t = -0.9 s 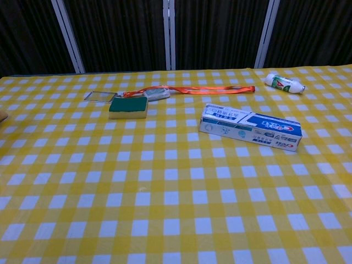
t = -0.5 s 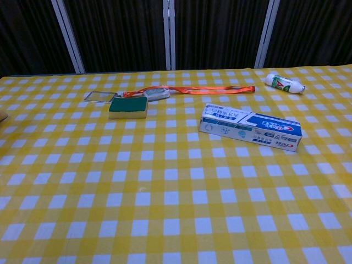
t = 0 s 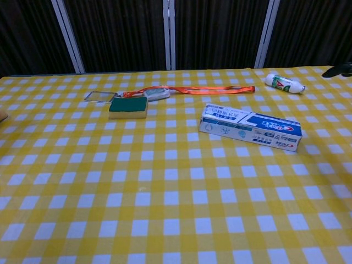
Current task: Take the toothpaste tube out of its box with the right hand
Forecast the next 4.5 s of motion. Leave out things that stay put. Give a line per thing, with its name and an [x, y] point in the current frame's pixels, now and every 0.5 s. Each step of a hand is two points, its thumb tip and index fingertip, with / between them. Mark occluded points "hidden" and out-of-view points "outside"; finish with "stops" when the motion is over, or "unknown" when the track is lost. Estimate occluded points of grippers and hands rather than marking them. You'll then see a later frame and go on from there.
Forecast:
white and blue toothpaste box: [251, 127] [251, 127] [253, 130] [256, 118] [288, 58] [306, 17] [308, 3] [312, 12] [288, 125] [257, 157]
blue toothpaste tube with white cap: hidden hidden hidden hidden hidden [261, 53] [254, 92] [250, 117] hidden [250, 117]
five-fingered robot hand: [351, 118]/[322, 75] [285, 132]/[260, 88] [262, 143]/[246, 108] [260, 131]/[246, 98] [303, 69]/[287, 35] outside outside [342, 15]/[325, 0] [294, 141]/[265, 106] [313, 150]/[263, 91]

